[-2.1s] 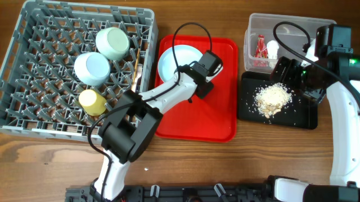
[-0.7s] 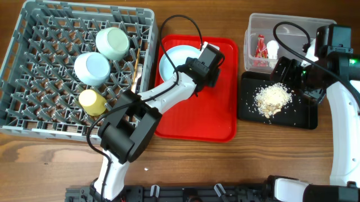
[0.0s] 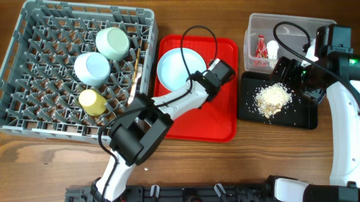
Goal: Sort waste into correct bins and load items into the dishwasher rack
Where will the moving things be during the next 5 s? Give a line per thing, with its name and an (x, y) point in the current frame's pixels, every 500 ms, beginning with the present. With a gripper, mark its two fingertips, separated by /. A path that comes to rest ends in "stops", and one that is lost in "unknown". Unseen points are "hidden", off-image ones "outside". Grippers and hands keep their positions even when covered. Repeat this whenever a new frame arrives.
light blue plate: (182, 70) (183, 65) (163, 45) (179, 62) (190, 74) (190, 74) (190, 74) (191, 75) (184, 65) (169, 58) (149, 53)
robot's left gripper: (202, 83)/(202, 83) (204, 79)/(204, 79) (192, 56)/(192, 56) (159, 37)/(159, 37) (157, 46)/(157, 46) (158, 51)/(159, 50) (117, 67)/(129, 57) (116, 67)/(128, 57) (115, 67)/(130, 56) (126, 48)/(132, 35) (142, 55)/(149, 50)
robot's right gripper: (271, 76)/(300, 89) (271, 76)/(300, 89) (271, 76)/(300, 89) (271, 77)/(300, 90) (271, 77)/(300, 91) (267, 74)/(295, 86) (211, 68)/(236, 69) (212, 82)/(215, 83) (213, 70)/(214, 70) (187, 66)/(188, 66) (188, 64)/(188, 64)

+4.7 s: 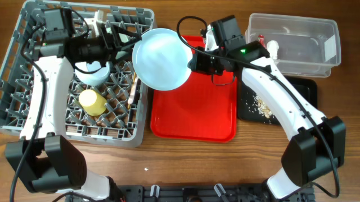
light blue plate: (163, 59) (143, 51) (123, 42) (120, 44) (131, 57) (129, 61) stops
robot's left gripper: (134, 50)/(140, 39) (143, 54)/(144, 53) (110, 37)/(111, 37) (106, 34)/(107, 34) (119, 46)/(135, 49) (112, 37)/(144, 37) (128, 81)/(157, 76) (113, 105)/(145, 103) (109, 107)/(141, 105) stops
robot's right gripper: (188, 65)/(189, 65) (188, 64)/(188, 64) (235, 56)/(247, 60) (253, 60)/(263, 66) (252, 62)/(263, 68) (249, 53)/(265, 58) (247, 67)/(274, 72) (264, 94)/(295, 97) (257, 92)/(287, 96) (271, 101)/(308, 98) (251, 105)/(281, 100)

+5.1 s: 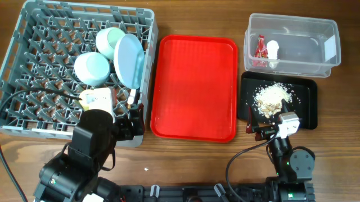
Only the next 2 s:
robot's left gripper: (109, 107)/(141, 105) (109, 107)/(141, 105) (92, 103)/(122, 95) (91, 103)/(119, 102) (97, 107)/(125, 107)

